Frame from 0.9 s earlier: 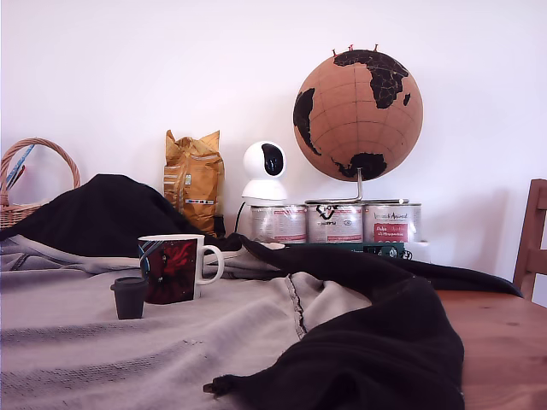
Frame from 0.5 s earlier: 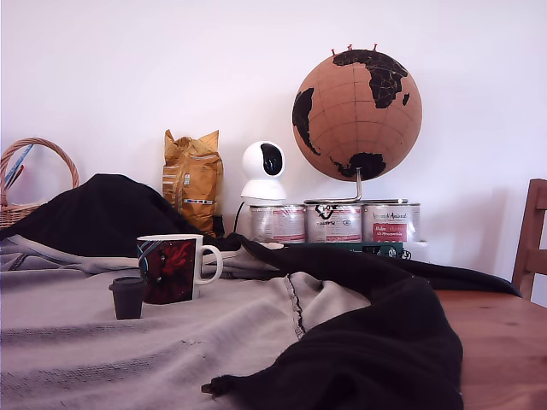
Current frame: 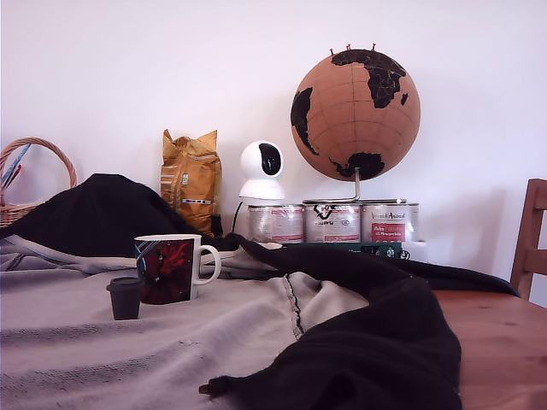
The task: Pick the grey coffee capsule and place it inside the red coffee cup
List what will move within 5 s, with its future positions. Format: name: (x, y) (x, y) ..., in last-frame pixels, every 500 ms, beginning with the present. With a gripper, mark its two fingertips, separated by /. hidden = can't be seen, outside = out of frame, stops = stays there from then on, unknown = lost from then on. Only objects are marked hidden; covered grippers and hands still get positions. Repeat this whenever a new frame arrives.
grey coffee capsule: (127, 298) (127, 298) (127, 298) (127, 298) (130, 293) (162, 241) (179, 206) (173, 218) (169, 231) hidden hidden
gripper: outside (17, 179)/(38, 172) (69, 257)/(112, 248) (110, 299)/(149, 294) (125, 308)/(143, 305) (165, 250)/(176, 244) (192, 195)/(204, 191) (171, 232)/(184, 229) (162, 236)/(191, 230) (158, 201)/(182, 196) (125, 169)/(127, 169)

